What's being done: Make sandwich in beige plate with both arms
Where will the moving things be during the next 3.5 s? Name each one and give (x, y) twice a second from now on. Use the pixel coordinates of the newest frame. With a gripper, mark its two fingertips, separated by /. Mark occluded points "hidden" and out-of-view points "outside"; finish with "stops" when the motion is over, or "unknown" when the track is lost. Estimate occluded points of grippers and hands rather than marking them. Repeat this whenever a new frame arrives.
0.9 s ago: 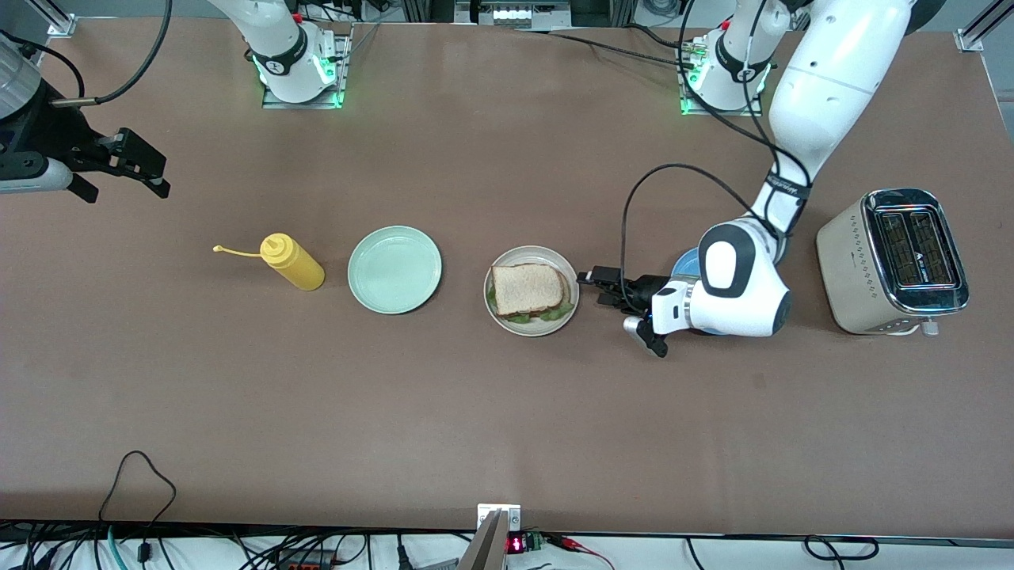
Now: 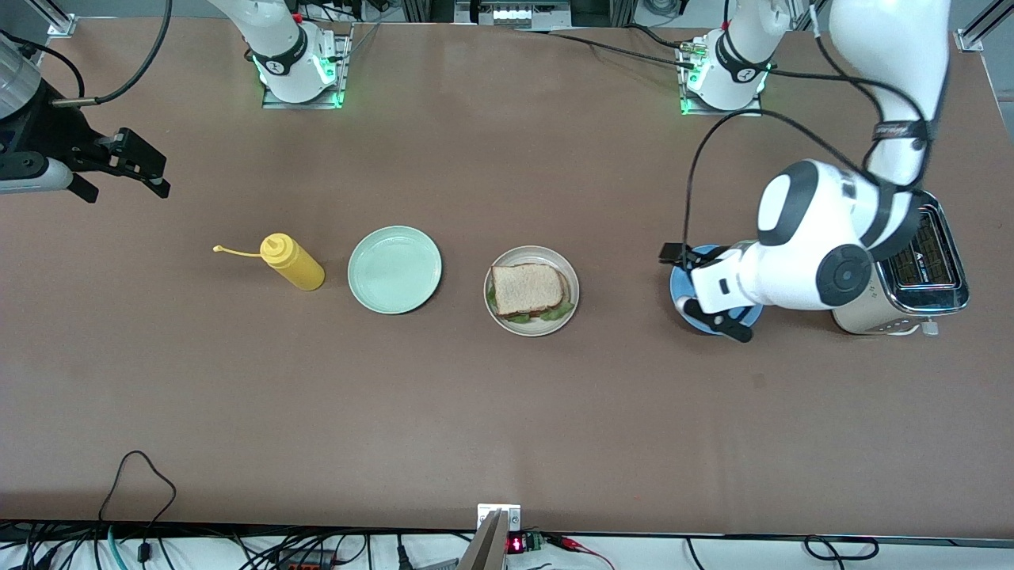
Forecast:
robot's left gripper: (666, 258)/(705, 278) (736, 238)/(788, 260) (814, 217)/(879, 231) (836, 225)/(899, 234) (832, 179)/(896, 189) stops

